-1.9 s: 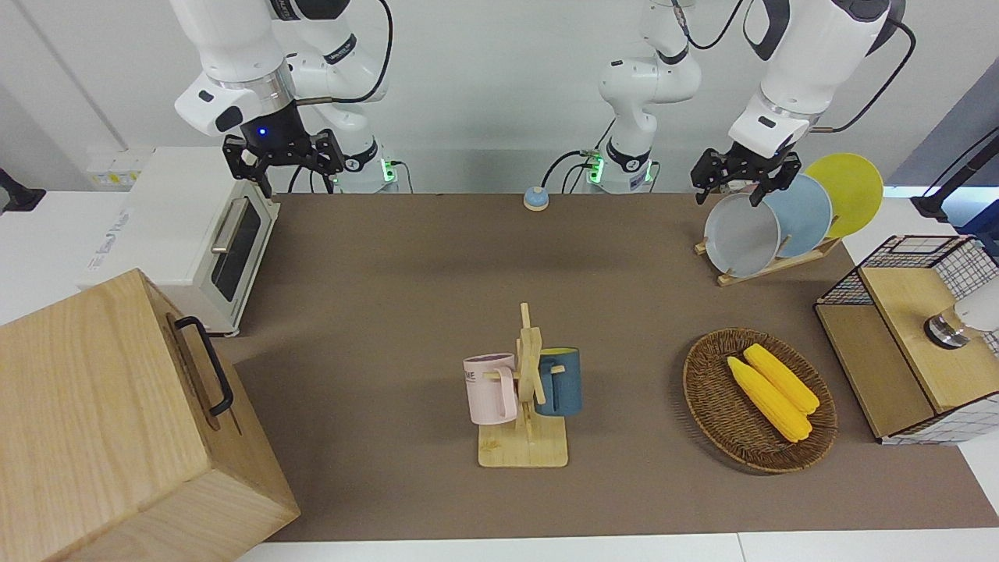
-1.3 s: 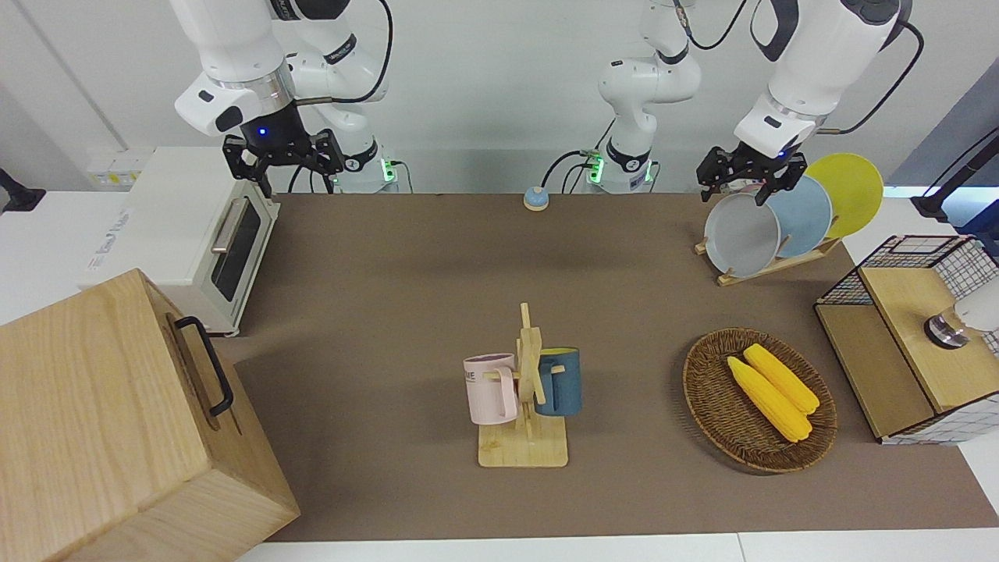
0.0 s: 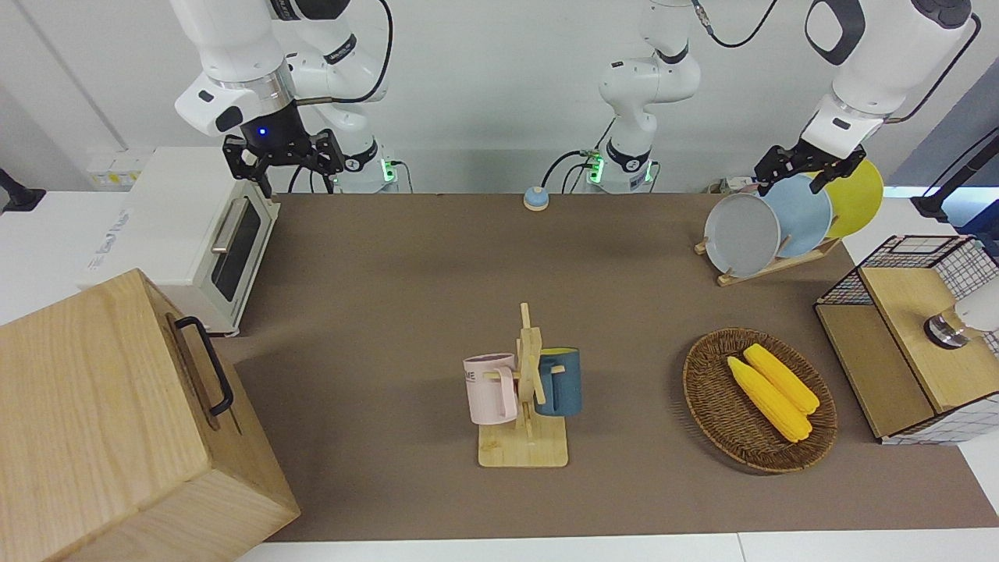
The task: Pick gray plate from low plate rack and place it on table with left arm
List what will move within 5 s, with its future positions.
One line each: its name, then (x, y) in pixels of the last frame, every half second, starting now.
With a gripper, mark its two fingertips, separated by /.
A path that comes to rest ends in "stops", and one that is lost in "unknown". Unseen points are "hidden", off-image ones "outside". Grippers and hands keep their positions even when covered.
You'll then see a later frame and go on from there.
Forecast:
gray plate: (741, 236) (741, 236) (741, 236) (741, 236) (741, 236) (741, 236) (740, 236) (740, 233) (749, 219) (759, 204) (770, 189)
robot's left gripper: (762, 192)/(810, 190) (761, 193)/(808, 189) (751, 206)/(797, 202) (747, 216)/(790, 212) (747, 220)/(789, 218) (741, 226)/(782, 224) (748, 229)/(767, 228) (757, 228)/(761, 228) (770, 212)/(774, 212) (786, 189)/(791, 189) (779, 182)/(784, 182)

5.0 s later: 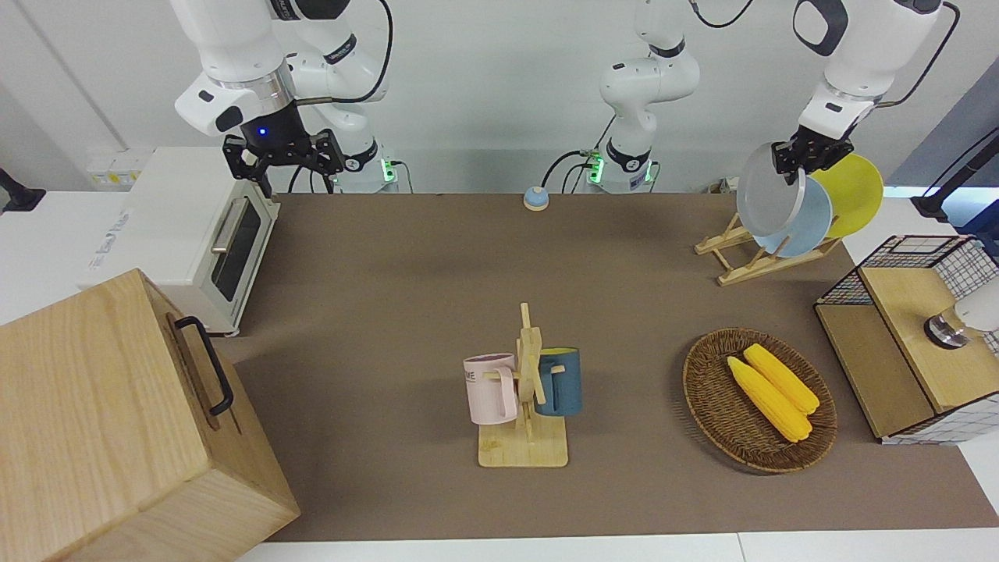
gray plate: (770, 189) (734, 191) (701, 193) (678, 199) (654, 212) (643, 220) (634, 230) (625, 239) (620, 248) (621, 255) (621, 261)
robot's left gripper: (779, 182)/(784, 182) (754, 185)/(758, 185) (728, 186)/(732, 186) (699, 196)/(702, 197) (670, 215)/(673, 216) (658, 226)/(661, 227) (645, 237)/(647, 239) (639, 247)/(641, 249) (640, 248)/(643, 250) (637, 244)/(655, 256) (647, 247)/(671, 262)

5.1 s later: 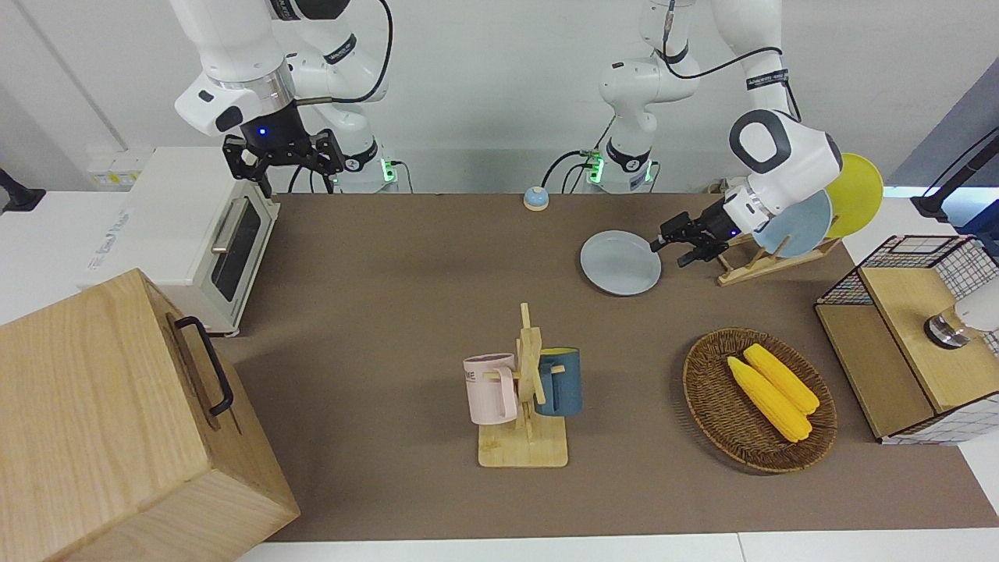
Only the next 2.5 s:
robot's left gripper: (649, 248)/(673, 263) (675, 242)/(706, 252) (707, 221)/(747, 226) (728, 193)/(775, 194) (717, 188)/(767, 190) (718, 189)/(769, 195)

